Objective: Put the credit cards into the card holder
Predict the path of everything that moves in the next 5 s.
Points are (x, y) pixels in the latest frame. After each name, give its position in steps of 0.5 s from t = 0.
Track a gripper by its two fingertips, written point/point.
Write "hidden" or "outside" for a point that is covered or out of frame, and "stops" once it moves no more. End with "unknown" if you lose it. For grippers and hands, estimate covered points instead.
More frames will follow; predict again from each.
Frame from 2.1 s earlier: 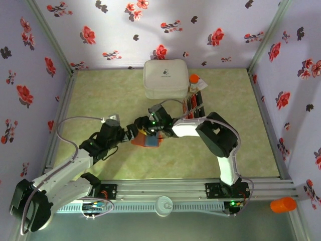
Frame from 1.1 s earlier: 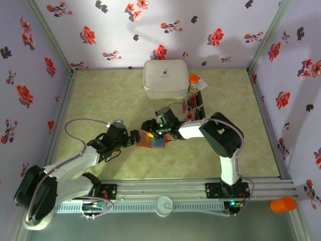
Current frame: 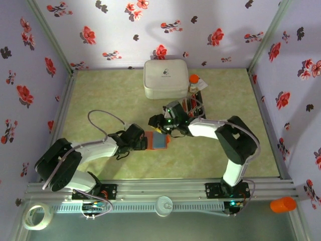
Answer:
red credit card: hidden (187, 122) (187, 122) (187, 122) (187, 122) (186, 121) (186, 120) (185, 119) (172, 124) (158, 130) (155, 133)
robot's right gripper: (149, 124)/(154, 128) (171, 112)/(179, 112) (186, 120)/(191, 118) (187, 121)/(191, 120) (187, 121)/(189, 121) (186, 120)/(187, 120) (186, 121)/(188, 121) (186, 121)/(187, 120) (173, 117)/(173, 117) (160, 131)/(160, 131) (157, 133)/(158, 133)

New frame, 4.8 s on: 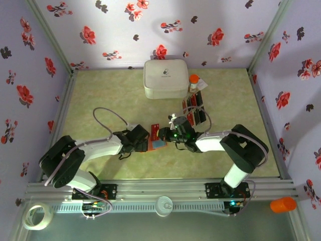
red credit card: (155, 133) (154, 133) (153, 135) (153, 136) (154, 137) (154, 137) stops
robot's right gripper: (158, 133)/(158, 133) (157, 134)/(157, 134) (155, 136)/(155, 136) (156, 137)/(156, 137) (157, 138)/(157, 138) (156, 139)/(157, 139) stops

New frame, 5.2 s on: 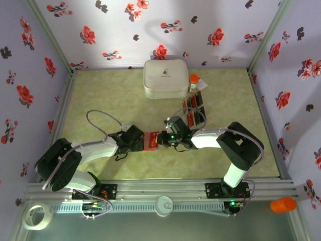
robot's right gripper: (158, 141)/(158, 141) (158, 141)/(158, 141) (157, 141)/(158, 141) (157, 142)/(157, 142) (157, 142)/(157, 142) (157, 142)/(158, 142) (159, 140)/(164, 141) (158, 137)/(160, 137) (154, 138)/(156, 138) (154, 134)/(156, 134) (155, 136)/(156, 136)

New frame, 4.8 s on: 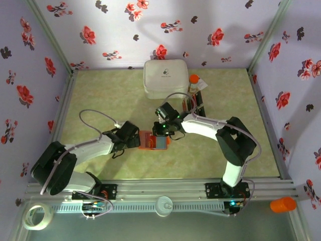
red credit card: (150, 140) (150, 141) (145, 141) (146, 141) (146, 141) (146, 141) (144, 141) (144, 141) stops
robot's right gripper: (154, 134)/(156, 134) (154, 139)/(156, 139) (149, 139)/(150, 139) (149, 139)/(150, 139) (150, 139)/(151, 139) (150, 140)/(151, 140) (147, 140)/(148, 140) (150, 139)/(151, 139) (150, 141)/(151, 141) (148, 142)/(149, 142) (147, 142)/(148, 142)

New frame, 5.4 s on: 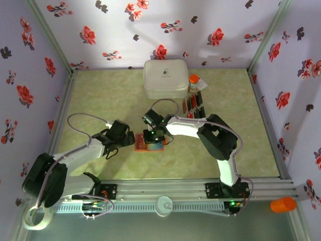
robot's left gripper: (113, 141)/(130, 137) (112, 141)/(130, 137) (123, 132)/(141, 129) (135, 136)/(152, 134) (135, 140)/(152, 139) stops
robot's right gripper: (146, 142)/(148, 142) (146, 137)/(149, 137) (159, 130)/(161, 130) (158, 133)/(160, 133) (157, 136)/(158, 136) stops

